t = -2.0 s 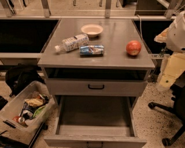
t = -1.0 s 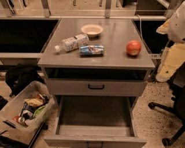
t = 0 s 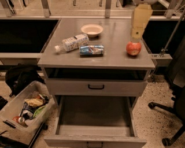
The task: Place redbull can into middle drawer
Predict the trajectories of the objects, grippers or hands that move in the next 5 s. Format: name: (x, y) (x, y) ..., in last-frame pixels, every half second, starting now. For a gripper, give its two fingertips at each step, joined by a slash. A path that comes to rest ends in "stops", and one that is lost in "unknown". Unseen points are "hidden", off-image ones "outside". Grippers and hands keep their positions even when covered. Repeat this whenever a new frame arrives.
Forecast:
blue and silver Red Bull can: (92, 50) (92, 50) (92, 50) (92, 50) (92, 50) (92, 50) (92, 50) (92, 51) (93, 53) stops
robot gripper with yellow fingers: (135, 41)/(133, 16) (118, 39)/(115, 16) (112, 40)/(109, 18) (111, 42)/(109, 20) (106, 54)/(100, 23) (99, 61)/(92, 36) (97, 63)/(89, 40) (94, 62)/(89, 44) (92, 59)/(90, 47) stops

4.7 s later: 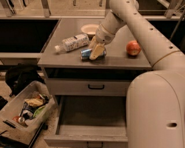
blue and silver Red Bull can: (93, 53) (94, 55) (93, 49) (81, 43) (50, 42) (59, 50) (68, 58) (75, 63) (78, 66) (81, 68) (100, 72)
robot gripper with yellow fingers: (92, 59)/(90, 47) (93, 60)/(91, 48) (90, 56)/(89, 41) (77, 53)/(75, 33) (46, 56)/(43, 29) (54, 62)/(53, 37) (63, 69)/(63, 46) (69, 74)/(70, 53) (72, 75)/(74, 55) (76, 77)/(78, 58) (95, 80)/(99, 63)

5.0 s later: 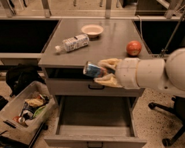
blue and silver Red Bull can: (100, 72) (110, 75) (115, 83) (121, 102) (120, 110) (115, 113) (112, 117) (111, 118) (109, 118) (107, 119) (107, 120)
robot gripper with yellow fingers: (95, 80)/(99, 63) (105, 82)/(110, 67) (110, 90)/(115, 76) (117, 108)/(123, 96) (116, 115)/(122, 104) (112, 119)/(117, 108) (109, 122)/(113, 111) (107, 123)/(111, 113) (106, 123)/(109, 113) (104, 125)/(107, 114) (104, 126)/(107, 115)

